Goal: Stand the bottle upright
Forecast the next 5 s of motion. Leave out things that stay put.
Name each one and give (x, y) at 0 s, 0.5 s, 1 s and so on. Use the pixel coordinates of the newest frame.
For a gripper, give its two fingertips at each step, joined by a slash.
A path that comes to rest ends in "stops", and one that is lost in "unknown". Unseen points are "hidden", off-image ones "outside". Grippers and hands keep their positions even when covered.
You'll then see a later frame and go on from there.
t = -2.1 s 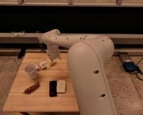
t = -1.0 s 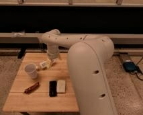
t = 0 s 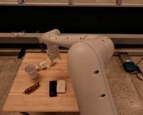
robot's right gripper: (59, 61)/(49, 70) (59, 61)/(49, 70) (56, 59)/(47, 69) (50, 57)/(45, 68) (47, 58)/(45, 69) (47, 57)/(45, 68) (48, 59)/(46, 67) (49, 62)/(48, 64) (52, 64)/(52, 64) (57, 64)/(56, 67) (61, 62)/(57, 71)

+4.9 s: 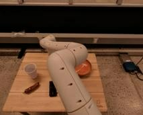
robot's right gripper: (60, 63)/(57, 70) (62, 62)/(57, 72) (62, 62)/(57, 72) (60, 62)/(55, 71) (56, 63)/(53, 73) (55, 64)/(53, 74) (56, 64)/(53, 74) (55, 67)/(54, 70) (54, 67)/(54, 68) (53, 64)/(53, 65) (50, 62)/(50, 63)

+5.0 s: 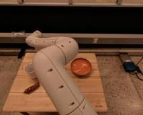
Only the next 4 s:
robot's right gripper: (50, 62)/(50, 63) (48, 61)/(47, 62) (46, 60)/(46, 60) (46, 58)/(46, 59) (46, 58)/(46, 58) (45, 58)/(45, 59) (47, 56)/(43, 63) (47, 54)/(43, 64) (47, 54)/(43, 64)

